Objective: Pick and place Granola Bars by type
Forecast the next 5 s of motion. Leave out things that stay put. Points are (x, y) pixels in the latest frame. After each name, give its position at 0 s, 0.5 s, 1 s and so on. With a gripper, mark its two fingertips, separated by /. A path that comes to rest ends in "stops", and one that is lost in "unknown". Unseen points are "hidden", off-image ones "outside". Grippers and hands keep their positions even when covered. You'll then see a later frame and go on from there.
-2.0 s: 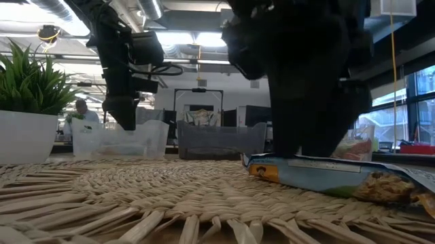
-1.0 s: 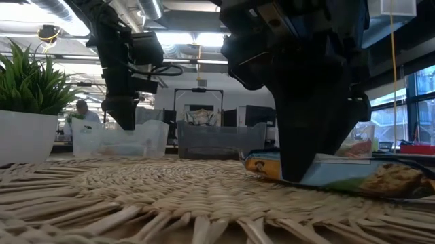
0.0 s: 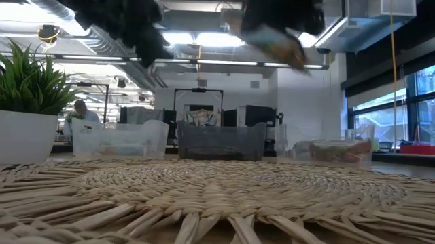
blue granola bar: (268, 43) hidden hidden hidden hidden hidden hidden hidden (157, 73) (131, 104) (117, 131)
robot's left gripper: (172, 59)/(168, 47) outside (235, 4)/outside outside outside outside outside outside (180, 68)/(181, 66) (124, 115)/(124, 116) (113, 142)/(113, 143)
robot's right gripper: (247, 42)/(254, 54) outside outside outside outside outside outside outside outside outside/(270, 3) outside/(269, 3)

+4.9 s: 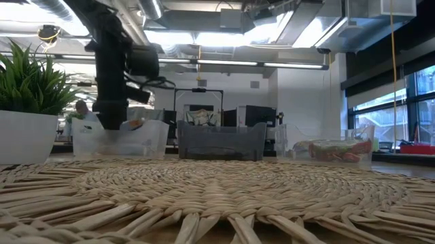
blue granola bar: (118, 131) (113, 133) (111, 130) (112, 141) (112, 149) stops
robot's left gripper: (115, 139)/(115, 140) (111, 143)/(111, 145) (106, 135)/(105, 136) (112, 134)/(111, 135) (112, 134)/(111, 136) (146, 95)/(149, 92) (128, 53)/(128, 44) (110, 47)/(108, 36) (118, 64)/(117, 54) (118, 72)/(118, 63) (123, 75)/(122, 66)
robot's right gripper: outside/(269, 3) outside/(270, 4) outside/(271, 5) outside/(271, 5) outside/(270, 4) outside/(267, 10) outside/(294, 20) (332, 10)/(322, 36) (348, 20)/(336, 45) (356, 26)/(342, 49) (352, 30)/(341, 52)

